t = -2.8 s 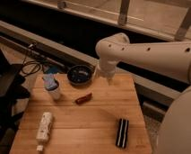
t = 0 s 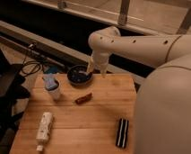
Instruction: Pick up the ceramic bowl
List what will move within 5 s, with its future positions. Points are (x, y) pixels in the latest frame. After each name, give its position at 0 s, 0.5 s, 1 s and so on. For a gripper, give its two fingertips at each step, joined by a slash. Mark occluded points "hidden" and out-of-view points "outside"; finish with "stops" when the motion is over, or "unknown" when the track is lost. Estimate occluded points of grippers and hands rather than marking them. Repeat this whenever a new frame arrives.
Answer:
robot's right gripper: (88, 74)/(105, 77) (85, 72)/(102, 75) (81, 70)/(98, 73) (81, 70)/(97, 73) (82, 76)/(97, 79) (81, 74)/(95, 78) (82, 71)/(95, 75) (82, 72)/(96, 76) (83, 75)/(96, 79) (84, 76)/(96, 80) (85, 77)/(95, 80)

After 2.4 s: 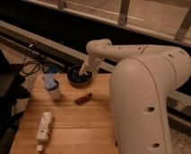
dark ceramic bowl: (80, 76) (80, 76) (80, 76) (80, 76) (80, 76) (80, 76) (80, 76) (80, 76) (79, 76) (78, 76) (76, 77)
robot's right gripper: (81, 75)/(95, 78) (81, 72)/(95, 76) (82, 72)/(95, 76) (83, 74)/(96, 78) (83, 75)/(96, 80) (85, 77)/(94, 80) (83, 76)/(98, 81) (83, 78)/(98, 83) (80, 81)/(93, 86) (85, 83)/(89, 85) (85, 81)/(88, 81)

